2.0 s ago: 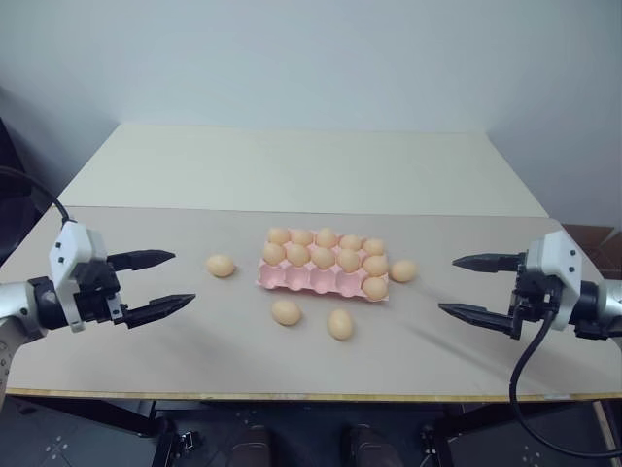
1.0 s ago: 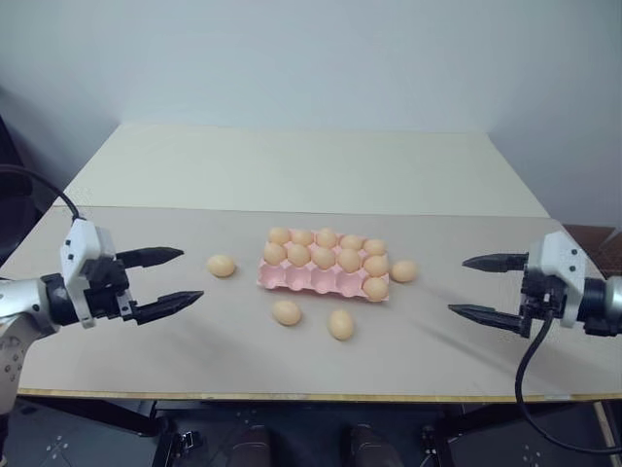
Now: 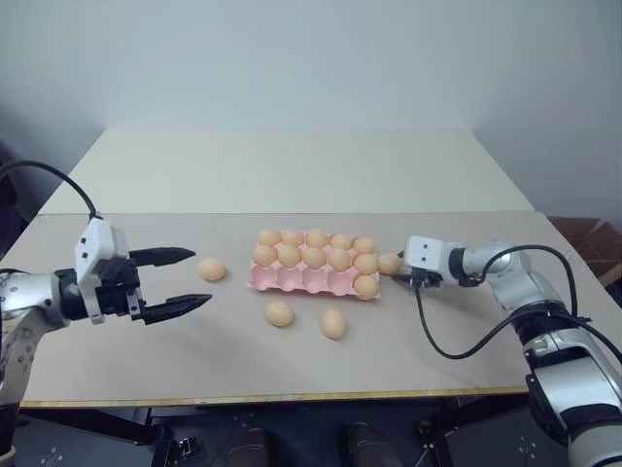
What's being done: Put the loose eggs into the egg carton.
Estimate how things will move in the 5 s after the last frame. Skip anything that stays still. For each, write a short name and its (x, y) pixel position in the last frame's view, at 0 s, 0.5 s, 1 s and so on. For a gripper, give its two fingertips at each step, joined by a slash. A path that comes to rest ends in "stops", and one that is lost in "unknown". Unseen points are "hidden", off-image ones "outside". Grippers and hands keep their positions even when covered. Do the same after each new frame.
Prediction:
brown egg: (390, 264) (389, 264) (389, 265) (389, 266) (383, 261) (357, 244) (337, 277) stops
left gripper: (195, 253)/(212, 296) (196, 254)/(212, 296) (196, 254)/(213, 297) (196, 257)/(213, 299) (195, 257)/(211, 299) (202, 249)/(217, 292) (204, 251)/(219, 293) (197, 253)/(211, 296) (178, 267)/(192, 308) (179, 264)/(193, 306) (186, 260)/(200, 305)
right gripper: (397, 255)/(381, 274) (395, 253)/(383, 275) (394, 251)/(385, 277) (383, 251)/(378, 277) (374, 251)/(371, 272) (349, 229)/(344, 256) (332, 252)/(327, 293) (399, 253)/(392, 298) (454, 276)/(446, 324) (449, 270)/(438, 318) (409, 283)/(405, 334)

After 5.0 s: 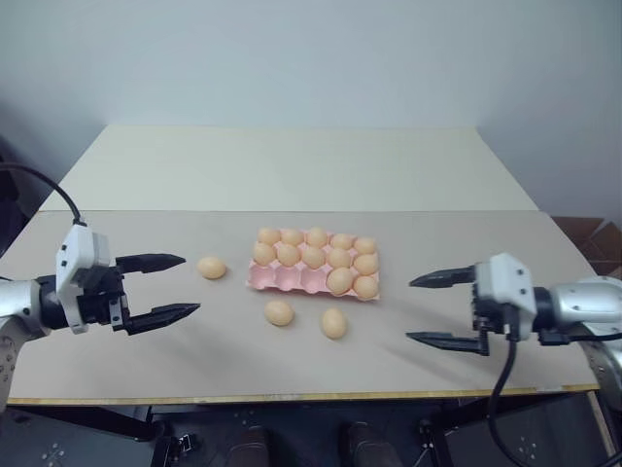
brown egg: (333, 323) (332, 320) (330, 316) (325, 296) (318, 274) (310, 278) stops
left gripper: (186, 260)/(200, 305) (191, 263)/(205, 307) (194, 264)/(207, 309) (198, 265)/(211, 310) (201, 267)/(214, 311) (202, 269)/(216, 313) (181, 278)/(200, 323) (172, 279)/(194, 324) (189, 264)/(212, 298) (206, 248)/(230, 273) (220, 254)/(234, 269)
right gripper: (409, 283)/(405, 334) (364, 291)/(365, 336) (340, 294)/(340, 332) (321, 279)/(319, 312) (324, 253)/(316, 285) (364, 240)/(349, 280) (418, 272)/(406, 313) (410, 260)/(400, 302) (411, 257)/(398, 301) (412, 254)/(396, 299) (417, 256)/(399, 299)

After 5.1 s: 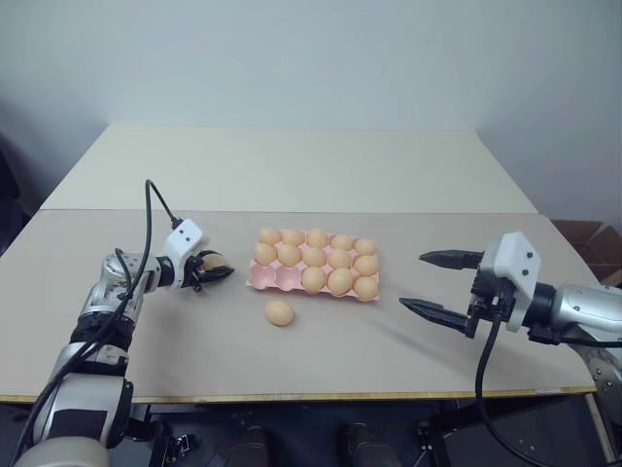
brown egg: (213, 264) (262, 251) (279, 263) (282, 272) stops
brown egg: (279, 312) (280, 312) (277, 313) (275, 313) (279, 312) (279, 312) (279, 312) (278, 312) (276, 304) (268, 292) (261, 280)
left gripper: (223, 256)/(234, 270) (277, 242)/(285, 261) (253, 249)/(265, 275) (206, 250)/(223, 284) (169, 273)/(191, 311) (176, 275)/(200, 315) (232, 284)/(248, 325) (273, 295)/(282, 327) (280, 290)/(286, 313) (252, 270)/(265, 299) (225, 249)/(244, 284)
right gripper: (419, 257)/(399, 300) (421, 258)/(400, 300) (421, 256)/(400, 298) (421, 255)/(401, 297) (425, 262)/(409, 305) (425, 265)/(411, 308) (421, 267)/(408, 311) (420, 268)/(407, 312) (423, 266)/(407, 309) (421, 264)/(405, 307) (419, 262)/(402, 305)

